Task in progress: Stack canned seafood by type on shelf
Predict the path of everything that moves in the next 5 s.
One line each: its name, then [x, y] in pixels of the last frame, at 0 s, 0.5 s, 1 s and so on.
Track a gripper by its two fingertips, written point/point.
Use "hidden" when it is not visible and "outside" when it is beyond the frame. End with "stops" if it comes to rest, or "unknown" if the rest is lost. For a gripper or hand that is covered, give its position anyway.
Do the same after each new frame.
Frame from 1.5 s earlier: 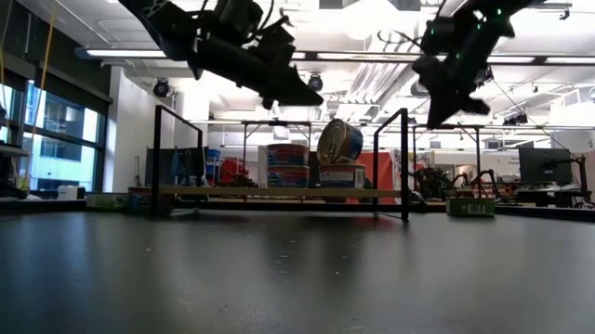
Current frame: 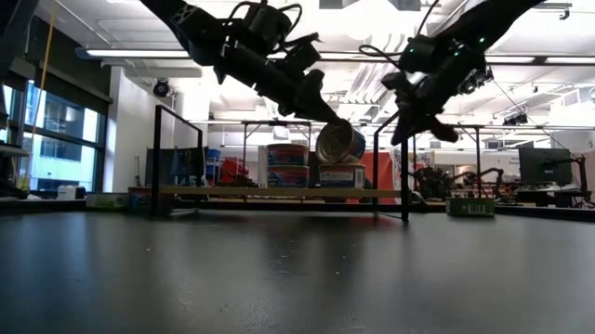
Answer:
wooden shelf with black metal frame: [281, 176] [281, 176] [281, 176] [281, 176] [280, 176] [279, 176] [278, 176] [278, 176] [278, 176] [269, 176] [263, 176]
blue and orange seafood can: [340, 143] [340, 143] [339, 143] [338, 143] [338, 145] [337, 148] [338, 153] [338, 153] [338, 153] [331, 151] [327, 149]
blue and orange seafood can: [341, 176] [341, 176] [341, 176] [341, 176] [340, 176] [340, 176] [338, 176] [338, 176] [338, 176] [331, 175] [327, 174]
blue and pink salmon can: [287, 155] [287, 155] [287, 155] [287, 155] [287, 155] [286, 155] [285, 155] [285, 155] [285, 155] [278, 153] [274, 152]
blue and pink salmon can: [288, 176] [288, 176] [288, 176] [288, 176] [287, 176] [287, 176] [286, 176] [286, 176] [286, 176] [279, 176] [274, 175]
blue and pink salmon can: [151, 199] [151, 199] [151, 199] [151, 199] [151, 199] [151, 199] [151, 199] [151, 199] [151, 199] [140, 199] [133, 199]
left gripper: [345, 122]/[341, 124] [338, 122]/[334, 125] [337, 122]/[333, 125] [337, 123]/[333, 126] [338, 126]/[334, 129] [339, 129]/[335, 133] [339, 132]/[336, 135] [338, 108]/[335, 111] [258, 119]/[255, 122] [255, 140]/[252, 142] [252, 157]/[249, 158]
right gripper: [391, 143]/[395, 145] [390, 144]/[393, 146] [373, 152]/[376, 155] [368, 155]/[370, 158] [365, 153]/[368, 157] [362, 152]/[365, 156] [361, 151]/[363, 155] [371, 143]/[374, 146] [381, 129]/[384, 132] [386, 132]/[389, 136] [388, 130]/[391, 133]

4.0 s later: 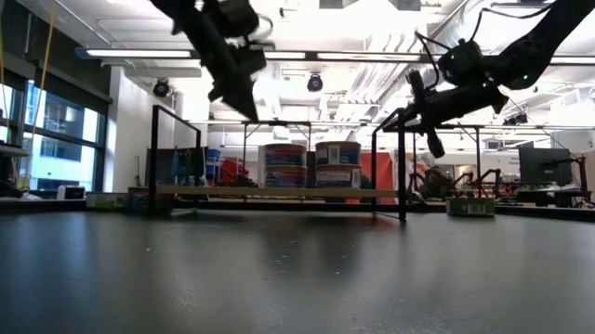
wooden shelf with black metal frame: [278, 176] [269, 176] [263, 176] stops
blue and pink salmon can: [286, 176] [279, 176] [274, 175] [274, 175] [277, 175] [285, 175] [290, 175] stops
blue and pink salmon can: [151, 199] [140, 199] [133, 199] stops
left gripper: [258, 119]/[255, 122] [255, 140]/[252, 142] [252, 157]/[249, 158] [249, 165]/[246, 167] [251, 170]/[247, 171] [258, 168]/[254, 170] [256, 149]/[252, 151] [243, 101]/[239, 103] [232, 47]/[228, 50] [226, 15]/[222, 18] [216, 29]/[212, 32]
right gripper: [381, 129]/[384, 132] [386, 132]/[389, 136] [388, 130]/[391, 133] [387, 117]/[390, 121] [387, 105]/[390, 108] [383, 83]/[386, 87] [359, 63]/[363, 67] [312, 69]/[317, 72] [313, 120]/[318, 122] [318, 159]/[322, 159] [326, 155]/[331, 155]

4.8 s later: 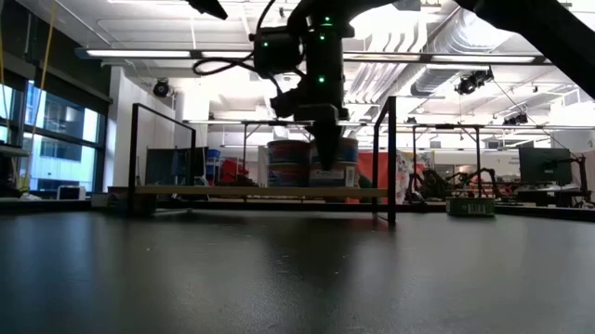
wooden shelf with black metal frame: [263, 176] [263, 176] [263, 176] [263, 176] [284, 177] [330, 177] [351, 177] stops
blue and orange seafood can: [334, 150] [336, 151] [338, 153] [338, 153] [355, 153] [394, 154] [415, 155] stops
blue and orange seafood can: [333, 175] [335, 176] [337, 176] [337, 176] [354, 177] [393, 178] [415, 178] stops
blue and pink salmon can: [289, 152] [289, 152] [289, 152] [289, 152] [306, 153] [345, 153] [366, 153] stops
blue and pink salmon can: [290, 175] [290, 175] [290, 175] [290, 175] [306, 176] [345, 177] [367, 177] stops
blue and pink salmon can: [133, 199] [133, 199] [133, 199] [133, 199] [133, 199] [133, 199] [133, 199] [134, 199] [145, 200] [140, 203] [168, 205]
left gripper: [228, 16]/[224, 19] [198, 49]/[195, 51] [169, 81]/[165, 83] [154, 108]/[150, 110] [169, 127]/[164, 127] [189, 127]/[185, 128] [166, 143]/[163, 145] [134, 175]/[130, 177] [131, 188]/[126, 188] [125, 187]/[118, 187] [146, 181]/[135, 181]
right gripper: [324, 170]/[329, 170] [329, 132]/[334, 133] [334, 94]/[338, 96] [352, 47]/[357, 50] [378, 16]/[382, 18] [388, 18]/[393, 20] [382, 15]/[387, 17] [384, 9]/[389, 12] [397, 8]/[402, 10] stops

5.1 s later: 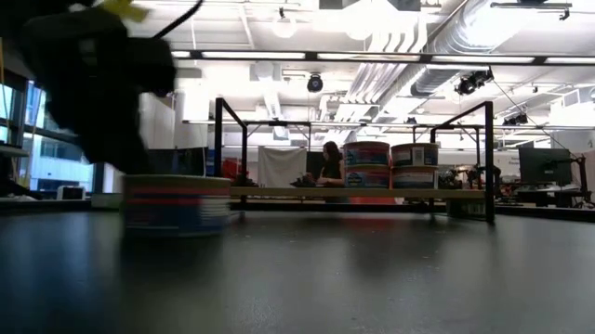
blue and pink salmon can: [176, 206] [258, 209] [341, 212] [344, 212] [336, 196] [311, 176] [255, 180] [245, 179] [265, 180] [347, 110] [403, 84]
left gripper: [152, 179]/[140, 179] [236, 156]/[226, 162] [320, 134]/[311, 145] [318, 162]/[309, 169] [305, 171]/[295, 177] [271, 168]/[262, 175] [184, 148]/[178, 154] [123, 119]/[115, 127] [151, 107]/[144, 116] [201, 85]/[195, 94] [232, 71]/[227, 80]
right gripper: [397, 8]/[402, 10] [483, 109]/[491, 112] [569, 209]/[581, 213] [471, 209]/[483, 215] [401, 164]/[411, 170] [360, 103]/[367, 109] outside [228, 28]/[234, 90] [284, 153]/[311, 174] [353, 90]/[372, 100] [404, 70]/[413, 75]

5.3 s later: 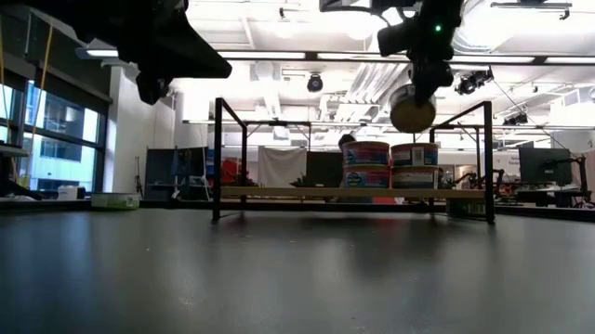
blue and pink salmon can: [413, 109] [411, 122] [411, 125] [412, 128] stops
blue and pink salmon can: hidden hidden hidden hidden hidden hidden hidden hidden [186, 209] [322, 211] [322, 211]
left gripper: [232, 68]/[228, 78] [233, 70]/[229, 79] [232, 71]/[228, 81] [230, 73]/[226, 82] [234, 44]/[230, 51] [123, 26]/[117, 29] outside outside [172, 138]/[160, 144] [291, 112]/[284, 123] [280, 151]/[272, 160]
right gripper: [418, 96]/[420, 105] [414, 111]/[419, 122] [414, 115]/[421, 128] [414, 114]/[423, 128] [414, 116]/[417, 122] [411, 114]/[415, 116] [475, 120]/[484, 126] [466, 100]/[476, 107] outside outside [398, 191]/[410, 197]

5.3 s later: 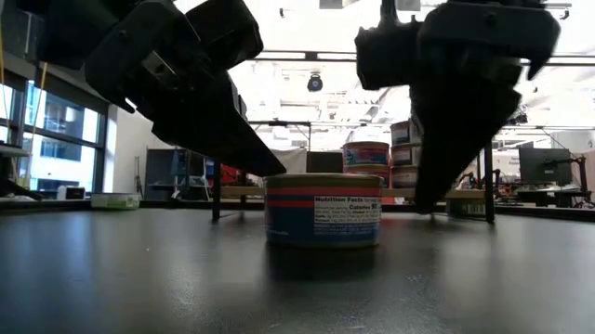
blue and pink salmon can: [323, 211] [295, 181] [256, 182] [250, 181] [266, 182] [319, 133] [340, 126] [361, 120] [365, 122] stops
left gripper: [287, 171]/[278, 178] [258, 158]/[248, 169] [192, 186]/[183, 196] [140, 126]/[133, 135] [150, 141]/[142, 150] [158, 175]/[152, 185] [187, 171]/[181, 182] [216, 167]/[211, 179] [221, 169]/[215, 180] [219, 171]/[213, 182] [212, 172]/[205, 184]
right gripper: [416, 209]/[428, 214] [345, 143]/[353, 148] [296, 64]/[302, 77] [270, 25]/[264, 79] [271, 153]/[302, 171] [310, 99]/[334, 110] [334, 104]/[349, 115] [358, 109]/[364, 119] [363, 112]/[366, 122] [365, 114]/[369, 126] [365, 114]/[368, 128]

